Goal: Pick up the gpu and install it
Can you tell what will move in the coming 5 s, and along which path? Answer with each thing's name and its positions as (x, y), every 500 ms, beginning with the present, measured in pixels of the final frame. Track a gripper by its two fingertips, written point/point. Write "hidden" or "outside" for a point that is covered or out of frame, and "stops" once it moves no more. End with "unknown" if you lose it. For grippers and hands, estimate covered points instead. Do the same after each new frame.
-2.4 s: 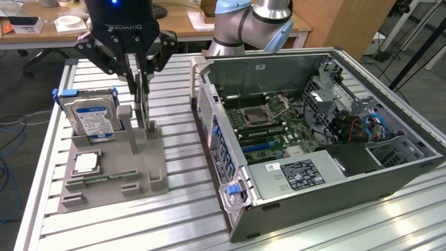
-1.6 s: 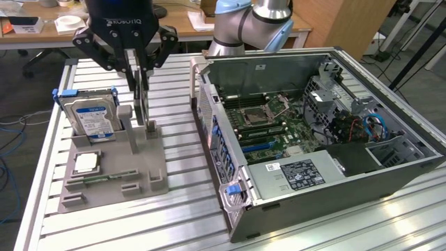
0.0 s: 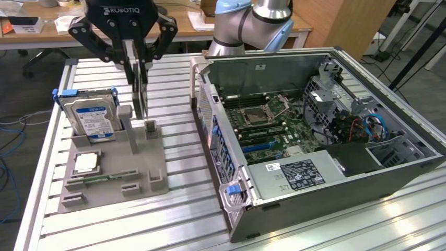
black graphics card: (139, 91) (139, 88) (139, 86) (138, 85) (138, 83) (138, 82) (137, 80) (137, 80) (139, 80) (143, 80) (148, 79)
black Robotiq gripper: (130, 84)/(145, 83) (130, 81)/(145, 81) (130, 79)/(144, 79) (129, 77)/(144, 77) (129, 75)/(143, 75) (129, 74)/(143, 73) (128, 73)/(143, 72) (128, 73)/(143, 72) (130, 73)/(145, 72) (134, 73)/(148, 72) (139, 72)/(153, 71)

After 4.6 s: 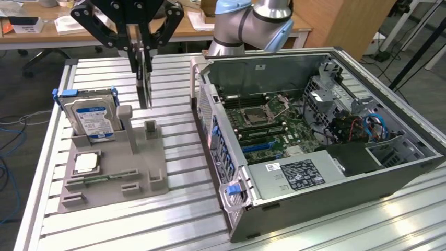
black graphics card: (144, 79) (149, 79) (154, 79) (159, 78) (164, 78) (169, 77) (175, 77) (180, 77) (186, 76) (191, 76) (196, 75)
black Robotiq gripper: (135, 73)/(149, 72) (140, 72)/(154, 71) (145, 72)/(160, 71) (150, 71)/(165, 71) (156, 71)/(171, 70) (162, 70)/(176, 70) (167, 70)/(181, 69) (173, 70)/(187, 69) (179, 69)/(193, 68) (185, 69)/(199, 68) (189, 68)/(203, 68)

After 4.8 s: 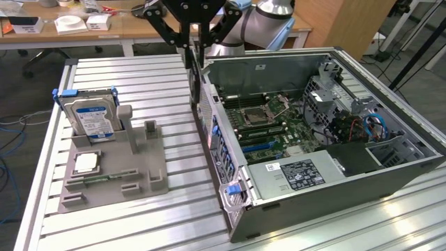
black graphics card: (194, 75) (197, 75) (200, 75) (203, 74) (206, 74) (206, 74) (208, 74) (211, 74) stops
black Robotiq gripper: (188, 68)/(202, 68) (191, 68)/(205, 67) (194, 68)/(208, 67) (197, 68)/(211, 67) (200, 68)/(213, 67) (200, 68)/(213, 67) (203, 67)/(216, 67) (206, 67)/(219, 66) stops

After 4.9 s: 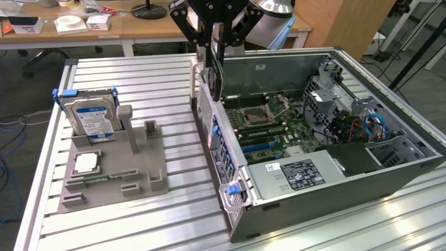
black graphics card: (214, 73) (215, 73) (216, 73) (217, 73) (217, 73) (220, 73) (223, 73) (226, 73) (229, 72) (232, 72) (235, 71)
black Robotiq gripper: (209, 67)/(222, 66) (210, 67)/(222, 66) (211, 67)/(223, 66) (212, 66)/(224, 66) (213, 66)/(225, 66) (216, 66)/(228, 65) (219, 66)/(232, 65) (222, 66)/(235, 65) (225, 65)/(238, 65) (228, 65)/(240, 64) (231, 65)/(243, 64)

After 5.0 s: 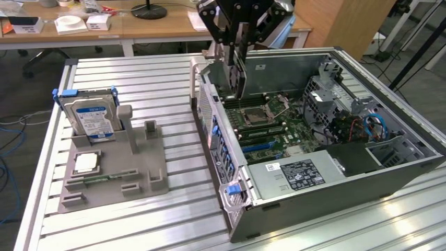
black graphics card: (235, 71) (238, 71) (241, 70) (244, 70) (248, 70) (252, 70) (255, 69) (259, 69) (263, 69) (267, 68) (270, 68)
black Robotiq gripper: (231, 65)/(243, 64) (234, 65)/(247, 64) (237, 64)/(249, 63) (240, 64)/(252, 63) (244, 64)/(256, 63) (248, 63)/(260, 63) (252, 63)/(264, 63) (256, 63)/(268, 62) (260, 63)/(272, 62) (264, 63)/(276, 62) (268, 62)/(279, 62)

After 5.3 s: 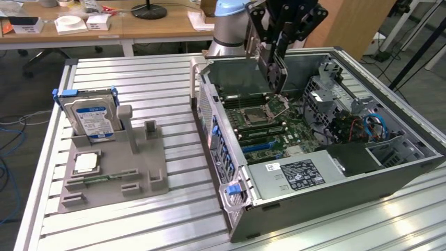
black graphics card: (272, 68) (276, 67) (279, 67) (282, 67) (286, 66) (289, 66) (292, 66) (295, 66) (299, 65) (303, 65) (306, 65)
black Robotiq gripper: (270, 62)/(282, 61) (273, 62)/(285, 61) (276, 61)/(288, 61) (279, 61)/(291, 60) (283, 61)/(295, 60) (286, 61)/(298, 60) (289, 60)/(301, 60) (293, 60)/(305, 59) (297, 60)/(308, 59) (302, 59)/(313, 59) (305, 59)/(316, 59)

